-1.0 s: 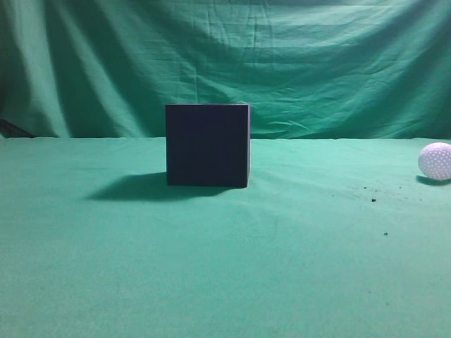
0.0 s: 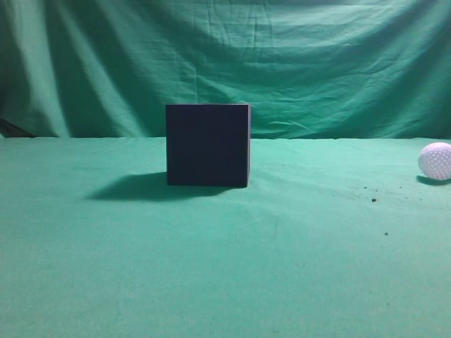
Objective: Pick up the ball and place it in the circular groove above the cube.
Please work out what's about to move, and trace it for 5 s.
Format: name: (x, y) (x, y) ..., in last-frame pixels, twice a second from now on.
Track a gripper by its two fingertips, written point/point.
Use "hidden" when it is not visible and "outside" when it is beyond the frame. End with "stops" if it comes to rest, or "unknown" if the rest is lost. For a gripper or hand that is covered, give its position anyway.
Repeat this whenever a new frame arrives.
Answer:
white dimpled ball: (437, 161) (437, 161) (437, 161) (437, 161) (425, 138) (412, 114) (389, 95) (315, 98) (242, 101) (212, 104) (212, 104)
robot's right gripper: outside outside outside outside (421, 135)/outside (420, 176)/(447, 175) (357, 83)/(380, 87) (195, 51)/(218, 56) (197, 93)/(219, 95) (186, 74)/(224, 78) (225, 9)/(225, 9)

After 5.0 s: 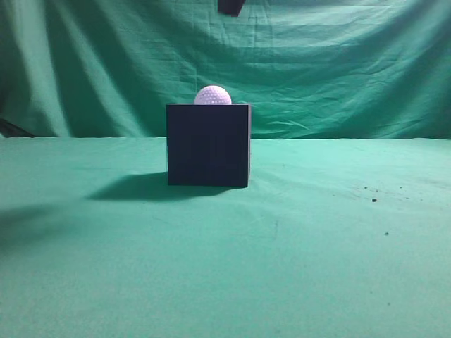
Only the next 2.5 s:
robot's right gripper: (225, 9)/(225, 9) outside outside stops

